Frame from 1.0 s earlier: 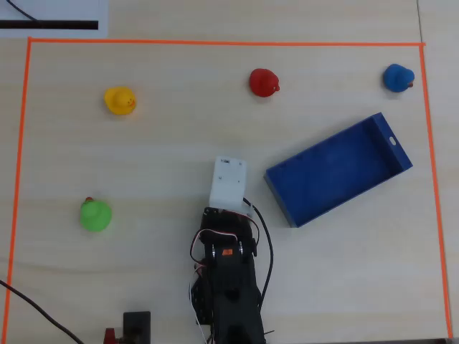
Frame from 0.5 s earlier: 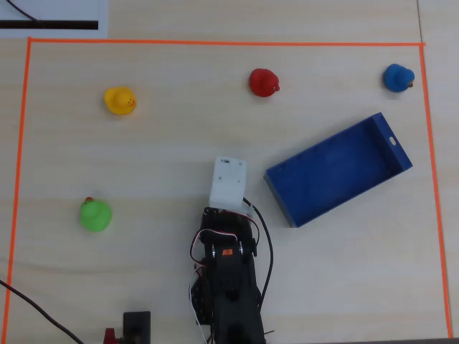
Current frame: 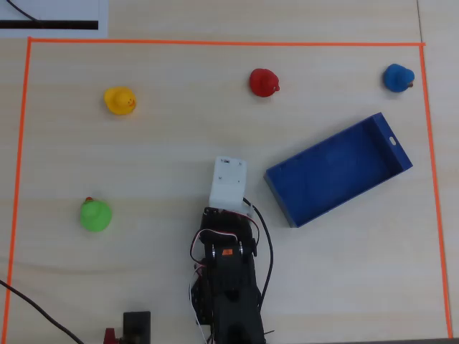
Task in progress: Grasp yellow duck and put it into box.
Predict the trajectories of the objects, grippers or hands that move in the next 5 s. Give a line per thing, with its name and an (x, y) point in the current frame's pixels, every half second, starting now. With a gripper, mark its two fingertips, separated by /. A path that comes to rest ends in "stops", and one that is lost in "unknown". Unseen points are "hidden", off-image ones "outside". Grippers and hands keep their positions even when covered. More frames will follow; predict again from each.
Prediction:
gripper: (222, 212)/(220, 212) (222, 212)/(220, 212) (222, 212)/(220, 212) (221, 212)/(220, 212) (215, 164)/(175, 157) (174, 141)/(130, 125) (156, 125)/(114, 107) (142, 118)/(101, 100) (135, 115)/(95, 97) (136, 109)/(96, 92) (137, 101)/(131, 99)

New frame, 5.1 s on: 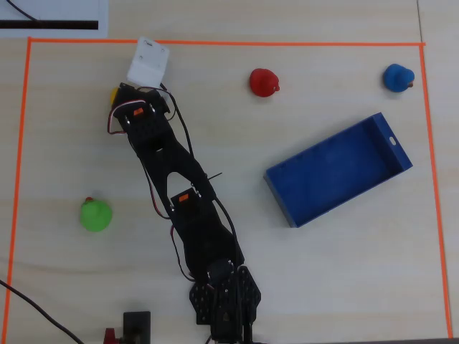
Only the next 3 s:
yellow rubber duck: (126, 99) (200, 72) (340, 162) (342, 165) (360, 154) stops
gripper: (136, 101)/(132, 99) (211, 76)/(207, 74) (351, 169)/(348, 166) (344, 172)/(321, 147) (236, 168)/(236, 168) (221, 212)/(221, 212) (223, 211)/(221, 211)

